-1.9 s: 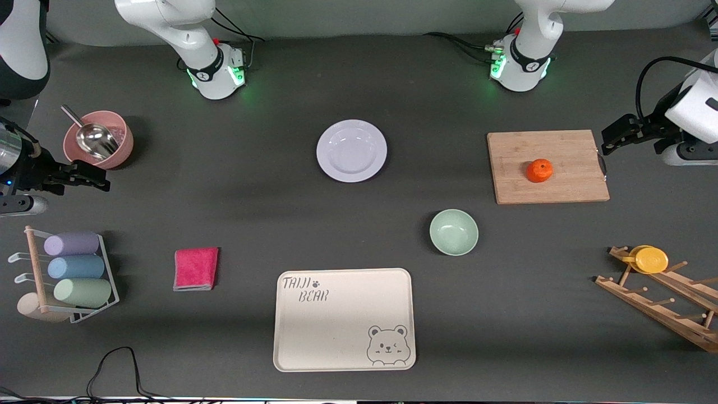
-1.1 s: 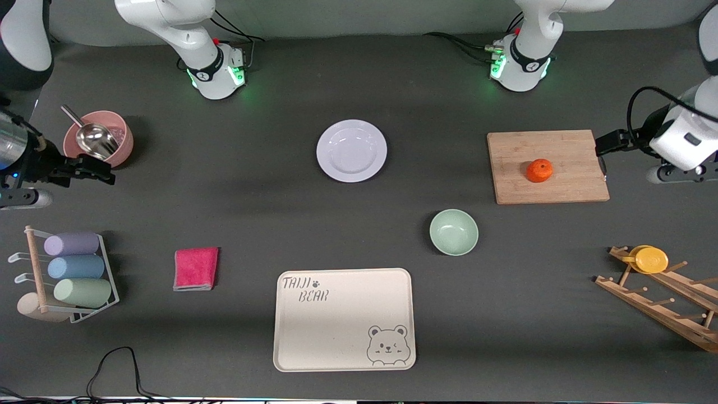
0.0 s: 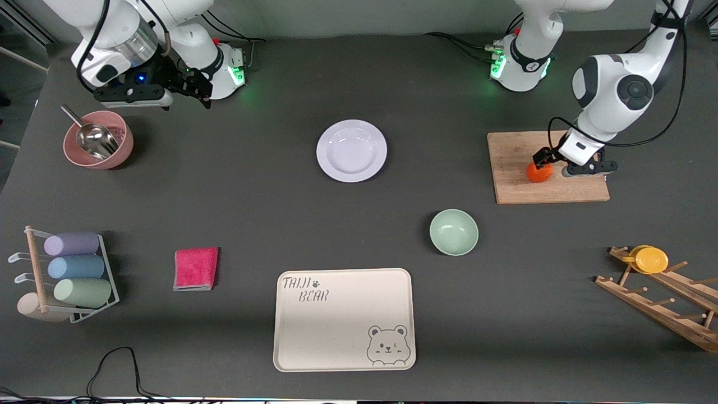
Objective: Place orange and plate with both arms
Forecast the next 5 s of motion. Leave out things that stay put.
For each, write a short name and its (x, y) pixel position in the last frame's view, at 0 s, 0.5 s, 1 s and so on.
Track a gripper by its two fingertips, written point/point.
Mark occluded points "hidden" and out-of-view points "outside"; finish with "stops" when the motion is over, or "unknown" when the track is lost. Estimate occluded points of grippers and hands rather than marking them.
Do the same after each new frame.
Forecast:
orange: (540, 171) (542, 171) (543, 171) (543, 171) (542, 155) (541, 139) (480, 122) (374, 104) (366, 131) (352, 147) (351, 151)
robot's left gripper: (538, 166)/(568, 163) (534, 170)/(562, 166) (533, 170)/(561, 166) (532, 171)/(558, 167) (528, 172)/(549, 171) (532, 146)/(557, 146) (463, 119)/(489, 117) (360, 105)/(384, 100) (354, 132)/(375, 128) (342, 146)/(362, 142) (339, 148)/(361, 144)
robot's right gripper: (170, 108)/(208, 106) (184, 102)/(219, 97) (208, 109)/(236, 97) (242, 120)/(258, 104) (263, 138)/(272, 122) (278, 150)/(283, 136) (281, 153)/(285, 140) (281, 154)/(285, 142) stops

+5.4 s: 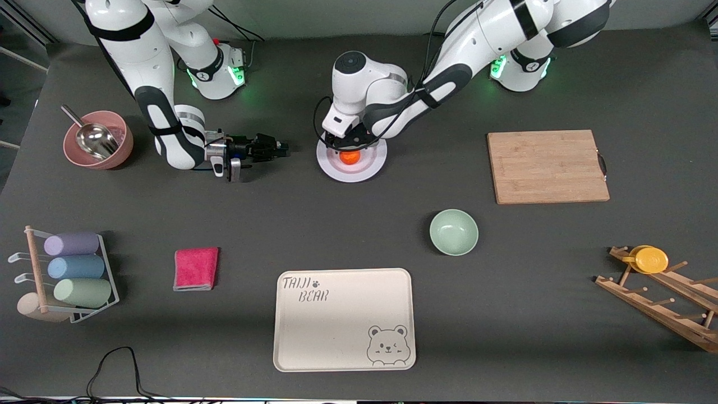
orange: (350, 154) (350, 154) (350, 154) (350, 154) (351, 153) (354, 153) (354, 158) (346, 183) (338, 239) (342, 263) (346, 287)
pale lavender plate: (351, 150) (351, 150) (351, 150) (351, 150) (353, 150) (357, 150) (358, 154) (350, 180) (341, 237) (345, 261) (349, 285)
robot's left gripper: (336, 150)/(364, 146) (341, 166)/(370, 161) (397, 196)/(431, 192) (534, 193)/(577, 195) (602, 165)/(648, 168) (598, 157)/(643, 160) (596, 156)/(640, 158) (596, 161)/(639, 161) (595, 173)/(636, 172) (604, 174)/(646, 173) (613, 174)/(655, 172)
robot's right gripper: (286, 153)/(288, 147) (294, 155)/(296, 149) (312, 156)/(314, 150) (324, 158)/(326, 152) (328, 156)/(328, 155) (331, 157)/(331, 156) (334, 153)/(334, 152) (317, 184)/(317, 183) (311, 254)/(311, 253) (319, 300)/(319, 300) (321, 302)/(321, 302)

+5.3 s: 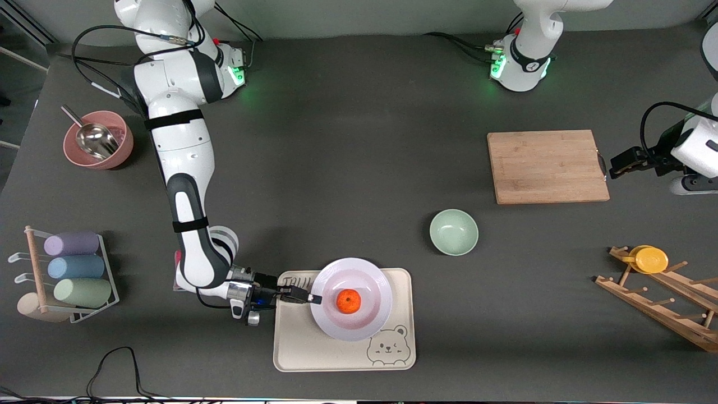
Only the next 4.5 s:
robot's left gripper: (613, 175)/(656, 172) (617, 175)/(659, 172) (625, 176)/(668, 173) (633, 174)/(675, 169) (633, 169)/(675, 165) (633, 165)/(675, 161) (631, 164)/(673, 161) (633, 153)/(679, 149) (640, 141)/(688, 138) (633, 141)/(681, 138)
robot's right gripper: (321, 301)/(322, 301) (321, 301)/(321, 301) (318, 302)/(321, 299) (311, 303)/(317, 298) (286, 309)/(297, 300) (233, 301)/(251, 292) (152, 271)/(180, 262) (92, 212)/(130, 204) (75, 193)/(117, 186) (69, 186)/(111, 182)

